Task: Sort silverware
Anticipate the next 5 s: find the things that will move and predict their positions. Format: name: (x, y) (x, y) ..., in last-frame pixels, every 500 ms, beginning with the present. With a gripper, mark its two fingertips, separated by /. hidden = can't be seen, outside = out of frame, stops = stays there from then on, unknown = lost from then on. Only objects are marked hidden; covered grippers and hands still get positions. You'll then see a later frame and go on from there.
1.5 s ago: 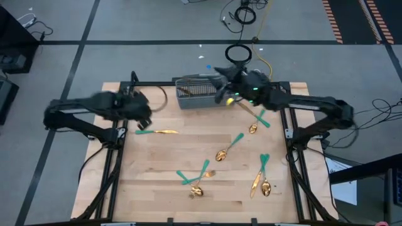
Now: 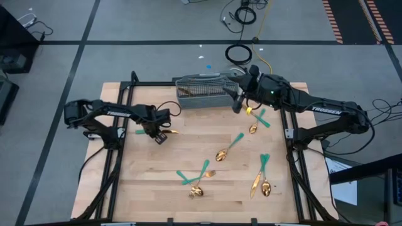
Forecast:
gold knife with teal handle: (157, 132) (167, 130) (177, 129) (183, 128) (184, 128) (185, 128) (194, 131) (208, 134) (212, 135) stops
robot's left gripper: (155, 136)/(156, 136) (155, 129)/(155, 129) (161, 132)/(161, 132) (192, 133)/(192, 133) (162, 118)/(162, 118) (154, 121)/(154, 121) (164, 123)/(164, 123) (169, 128)/(169, 128) (167, 127)/(168, 127) stops
robot's right gripper: (223, 88)/(228, 79) (224, 88)/(229, 79) (225, 89)/(229, 80) (225, 91)/(229, 83) (205, 115)/(208, 107) (189, 121)/(191, 113) (192, 121)/(194, 113) (202, 122)/(204, 114) (212, 141)/(207, 132) (214, 141)/(210, 136) (211, 138)/(211, 138)

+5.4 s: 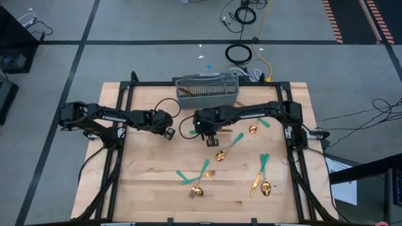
gold knife with teal handle: (211, 131) (199, 93) (190, 80) (190, 87) (190, 94) stops
large gold spoon with teal handle: (229, 148) (229, 148) (229, 148) (229, 148) (229, 148) (229, 148) (228, 146) (223, 140) (219, 134) (218, 115) (217, 96)
robot's right gripper: (204, 131)/(204, 131) (194, 94)/(194, 94) (188, 75)/(188, 75) (187, 80)/(187, 78) (193, 88)/(195, 82) (226, 144)/(222, 137) (227, 152)/(224, 146) (225, 150)/(225, 149) (211, 139)/(211, 139) (215, 74)/(215, 74) (212, 75)/(212, 75)

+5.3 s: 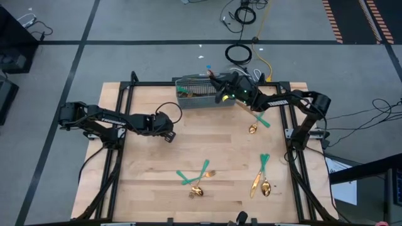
large gold spoon with teal handle: (217, 84) (222, 86) (226, 87) (226, 87) (226, 87) (226, 87) (226, 87) hidden hidden hidden hidden
robot's right gripper: (209, 81)/(211, 78) (211, 80)/(215, 75) (243, 108)/(246, 100) (254, 114)/(262, 112) (254, 121)/(262, 120) (251, 126)/(256, 126) (258, 129)/(258, 129) (266, 104)/(266, 104) (248, 73)/(248, 73) (235, 79)/(235, 79) (234, 86)/(233, 82)

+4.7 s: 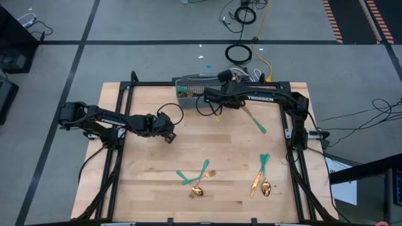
gold knife with teal handle: (252, 117) (252, 117) (252, 117) (252, 117) (252, 117) (256, 115) (253, 110) (252, 109) (254, 109) (256, 109) (257, 109)
robot's right gripper: (235, 83)/(234, 83) (235, 85)/(233, 80) (251, 110)/(254, 105) (250, 120)/(254, 116) (252, 122)/(255, 118) (257, 119)/(257, 119) (257, 106)/(257, 106) (253, 109)/(256, 107) (254, 118)/(259, 114) (257, 116)/(257, 116) (260, 112)/(260, 112)

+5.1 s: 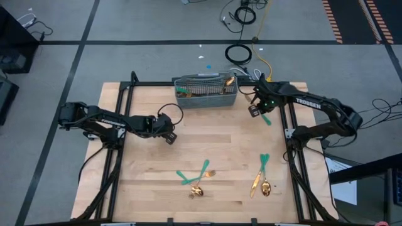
gold knife with teal handle: (258, 109) (258, 109) (258, 109) (258, 109) (260, 110) (264, 111) (264, 111) (263, 111) (264, 110) (258, 90) (241, 65)
robot's right gripper: (259, 111)/(259, 111) (253, 108)/(258, 106) (248, 103)/(253, 101) (249, 110)/(254, 106) (254, 115)/(260, 110) (258, 114)/(264, 109) (259, 117)/(267, 114) (264, 119)/(265, 119) (266, 118)/(266, 118) (255, 96)/(255, 96) (237, 73)/(237, 73)

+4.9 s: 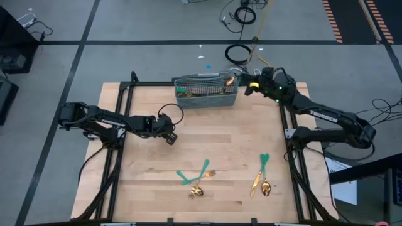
gold knife with teal handle: (249, 65) (212, 65) (197, 77) (192, 94) stops
large gold spoon with teal handle: (264, 176) (264, 176) (264, 176) (264, 176) (264, 176) (264, 176) (264, 176) (262, 172) (258, 163) (246, 94) (239, 70)
robot's right gripper: (241, 74)/(241, 74) (211, 72)/(211, 72) (196, 83)/(196, 83) (197, 87)/(200, 82) (249, 135)/(253, 129) (264, 162)/(271, 159) (261, 175)/(269, 172) (265, 178)/(265, 178) (257, 164)/(257, 164) (246, 100)/(246, 100) (241, 68)/(241, 68)

